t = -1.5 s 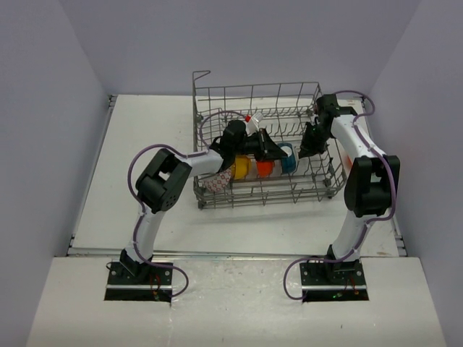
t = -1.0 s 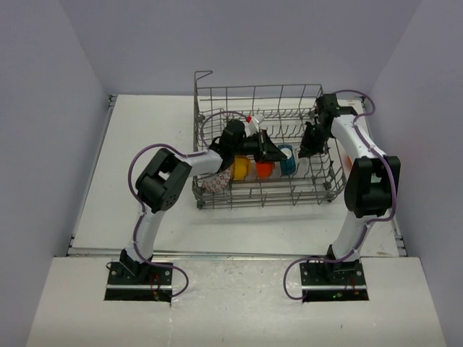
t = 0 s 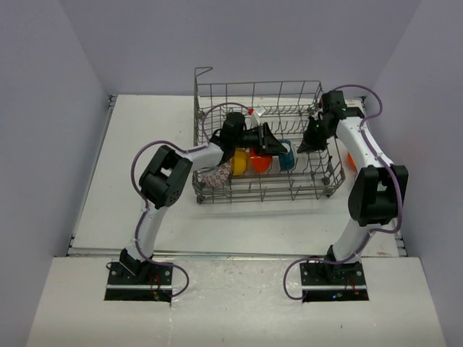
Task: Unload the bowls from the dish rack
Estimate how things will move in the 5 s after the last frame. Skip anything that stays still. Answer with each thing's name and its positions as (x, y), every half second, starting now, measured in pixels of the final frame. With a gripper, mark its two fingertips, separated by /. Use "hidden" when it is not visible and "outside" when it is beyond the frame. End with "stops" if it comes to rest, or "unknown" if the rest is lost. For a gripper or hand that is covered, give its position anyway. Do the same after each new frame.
wire dish rack: (265, 144) (265, 142) (265, 141) (265, 140) (263, 140) (263, 140) (261, 140) (258, 141) (255, 141) stops
orange bowl: (260, 160) (260, 158) (260, 157) (259, 156) (258, 156) (257, 155) (256, 157) (253, 157) (251, 157) stops
teal and white bowl: (287, 155) (287, 153) (288, 151) (288, 150) (286, 150) (284, 150) (284, 150) (281, 150) (279, 149) stops
yellow bowl: (239, 161) (240, 160) (240, 159) (240, 159) (238, 159) (237, 158) (236, 159) (233, 159) (230, 159) stops
red and white patterned bowl: (215, 172) (215, 171) (216, 170) (216, 170) (215, 170) (213, 168) (212, 170) (209, 170) (207, 171) stops
robot's left gripper: (285, 153)/(287, 151) (287, 150)/(288, 150) (287, 150)/(287, 150) (286, 150)/(287, 150) (284, 151)/(285, 151) (284, 150)/(284, 150) (283, 147)/(283, 147) (278, 145)/(278, 145) (277, 144)/(277, 144) stops
robot's right gripper: (297, 151)/(297, 151) (285, 150)/(285, 150) (304, 139)/(305, 139) (319, 132)/(329, 136) (331, 136)/(342, 142) (334, 143)/(334, 144) (332, 143)/(333, 144) (328, 144)/(329, 144) (327, 143)/(328, 144) stops

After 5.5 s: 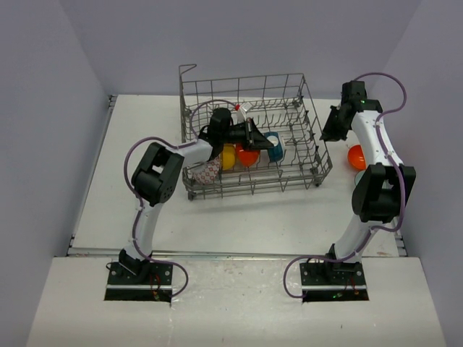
orange bowl: (247, 153) (248, 153) (250, 150) (252, 148) stops
robot's left gripper: (273, 145)/(273, 145) (273, 145)/(273, 144) (271, 138)/(271, 138) (270, 136)/(270, 136) (280, 107)/(282, 107) (281, 107)/(284, 106) (259, 115)/(267, 113) (247, 115)/(255, 113) (233, 124)/(241, 121) (236, 135)/(244, 133) (242, 139)/(250, 136)
robot's right gripper: (323, 140)/(324, 140) (323, 139)/(324, 139) (323, 138)/(324, 138) (323, 137)/(324, 138) (325, 136)/(326, 137) (325, 137)/(326, 137) (321, 133)/(334, 139) (287, 113)/(303, 118) (270, 127)/(285, 131) (268, 137)/(281, 140) (272, 138)/(284, 142)

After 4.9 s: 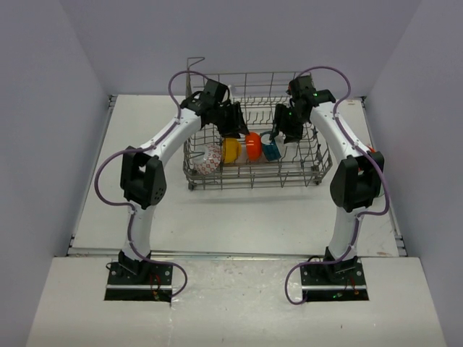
wire dish rack: (255, 132) (255, 132) (255, 132) (255, 133) (251, 135) (249, 136) (248, 137) (247, 137) (244, 137) (240, 137) (238, 138)
orange bowl: (253, 146) (253, 146) (254, 146) (255, 147) (251, 147) (249, 147) (249, 147) (247, 147) (245, 147) (244, 142) (246, 132)
teal and white bowl: (272, 145) (272, 145) (272, 146) (273, 146) (270, 148) (268, 149) (268, 149) (266, 149) (263, 149) stops
yellow bowl: (231, 149) (231, 149) (231, 150) (231, 150) (228, 152) (226, 153) (226, 153) (224, 153) (221, 153) (218, 154) (216, 155)
red and white patterned bowl: (207, 159) (207, 159) (206, 160) (205, 161) (202, 162) (200, 163) (200, 163) (198, 163) (195, 163) (191, 165) (190, 168)
robot's left gripper: (241, 137)/(249, 134) (245, 143)/(252, 140) (254, 144)/(258, 143) (256, 144)/(258, 143) (254, 144)/(256, 143) (252, 145)/(253, 144) (252, 145)/(253, 144) (252, 145)/(253, 144) (248, 145)/(249, 144) (246, 143)/(246, 142) (248, 124)/(248, 124)
robot's right gripper: (271, 138)/(283, 142) (276, 137)/(288, 141) (309, 131)/(321, 135) (312, 135)/(323, 139) (329, 132)/(340, 137) (325, 133)/(336, 138) (319, 132)/(331, 137) (319, 138)/(319, 138) (315, 138)/(316, 138) (310, 138)/(311, 138) (309, 138)/(309, 139)

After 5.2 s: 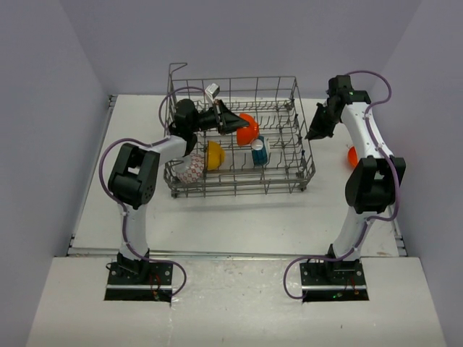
orange bowl: (247, 129) (244, 112) (215, 101) (150, 101) (120, 119) (120, 150) (121, 156) stops
robot's left gripper: (248, 124)/(248, 124) (248, 110)/(248, 110) (234, 93)/(235, 93) (165, 86)/(166, 86) (126, 113)/(126, 112) (130, 147)/(131, 147) (134, 153)/(134, 153) (129, 155)/(140, 148) (140, 107)/(151, 99) (205, 117)/(217, 113) (229, 131)/(239, 128)
robot's right gripper: (309, 138)/(309, 139) (309, 138)/(309, 138) (309, 137)/(309, 137) (308, 137)/(309, 137) (307, 137)/(308, 138) (303, 119)/(304, 120) (296, 110)/(300, 111) (291, 114)/(296, 115) (298, 119)/(307, 120) (303, 129)/(312, 131) (307, 145)/(307, 145)

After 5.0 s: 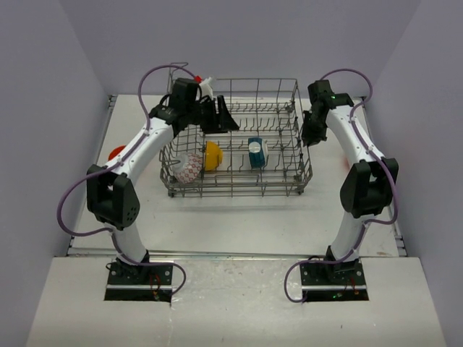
teal and white bowl: (258, 153) (258, 153) (258, 153) (258, 153) (259, 153) (258, 155) (257, 155) (255, 149) (254, 141) (251, 130) (249, 117)
red and white patterned bowl: (187, 168) (187, 168) (187, 168) (187, 168) (187, 169) (185, 176) (184, 178) (184, 177) (184, 174) stops
robot's left gripper: (229, 131)/(239, 129) (241, 156)/(249, 151) (246, 151)/(253, 147) (248, 151)/(255, 147) (255, 147)/(257, 144) (256, 150)/(257, 149) (256, 151)/(256, 151) (253, 146)/(253, 146) (250, 135)/(250, 135) (250, 123)/(250, 123) (249, 112)/(249, 112)

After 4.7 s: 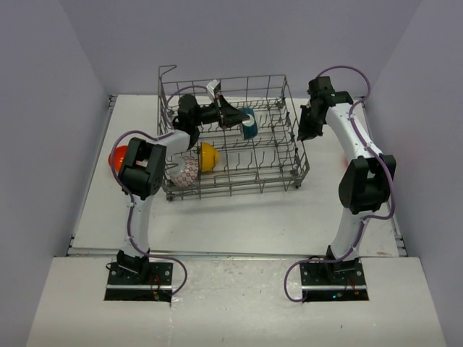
teal and white bowl: (247, 124) (250, 111) (210, 92) (153, 85) (110, 114) (106, 131) (112, 140) (119, 148) (120, 152) stops
robot's left gripper: (249, 117)/(249, 117) (252, 105)/(252, 105) (215, 82)/(215, 81) (172, 77)/(172, 77) (113, 104)/(113, 104) (122, 130)/(122, 130) (128, 142)/(128, 142) (133, 148)/(133, 148) (134, 148)/(135, 148) (131, 146)/(139, 140) (131, 110)/(138, 102)

